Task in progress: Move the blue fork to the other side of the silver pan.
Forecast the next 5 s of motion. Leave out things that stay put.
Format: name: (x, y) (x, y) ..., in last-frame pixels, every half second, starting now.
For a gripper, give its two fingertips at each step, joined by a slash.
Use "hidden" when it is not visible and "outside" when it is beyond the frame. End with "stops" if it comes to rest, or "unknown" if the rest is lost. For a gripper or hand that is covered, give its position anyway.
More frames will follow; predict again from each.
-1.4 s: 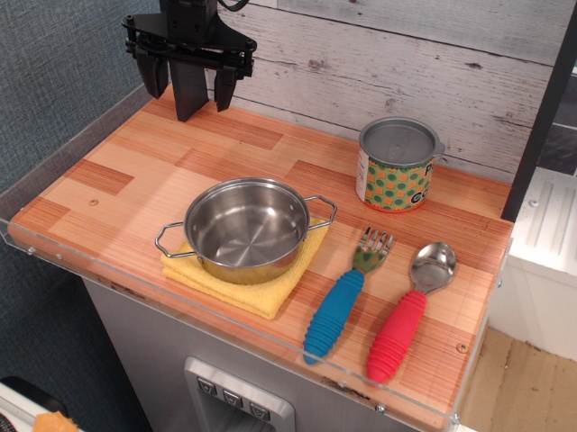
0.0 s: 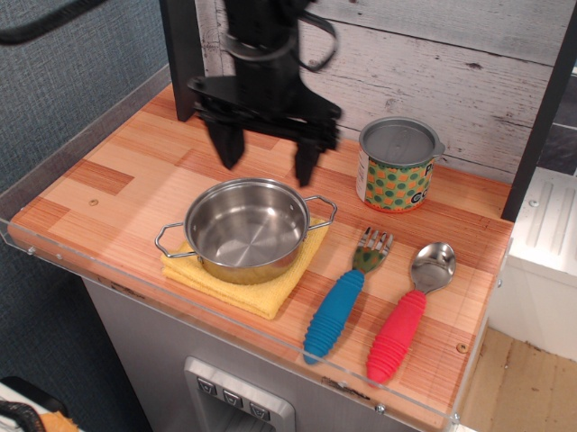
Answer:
fork with blue handle: (344, 296) (344, 296) (344, 296) (344, 296) (344, 296) (345, 296) (346, 273) (316, 241) (240, 204) (177, 173) (155, 179)
black robot gripper: (230, 168)/(303, 185) (273, 225)/(348, 252) (292, 266)/(362, 298) (298, 285)/(365, 317) (297, 300)/(362, 331) (315, 309)/(355, 329) (318, 288)/(355, 305) (286, 255)/(322, 270) (209, 215)/(245, 230) (149, 184)/(182, 197) (129, 188)/(157, 203)

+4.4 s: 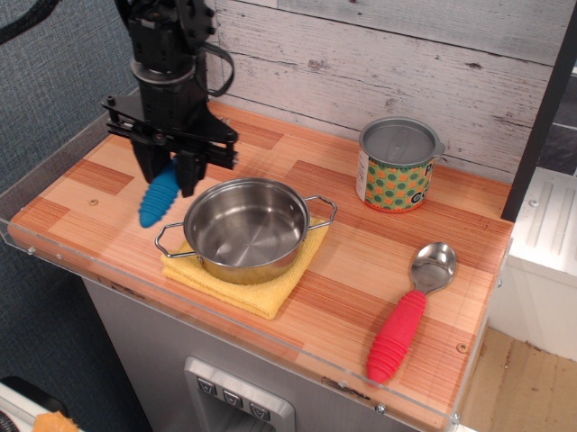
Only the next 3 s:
fork with blue handle: (181, 172) (159, 178) (153, 189) (152, 203) stops
black robot gripper: (153, 184)/(188, 196) (133, 187)/(162, 202) (127, 198)/(154, 213) (125, 211)/(156, 225) (120, 195)/(161, 209) (112, 172)/(166, 187) (108, 158)/(170, 173)

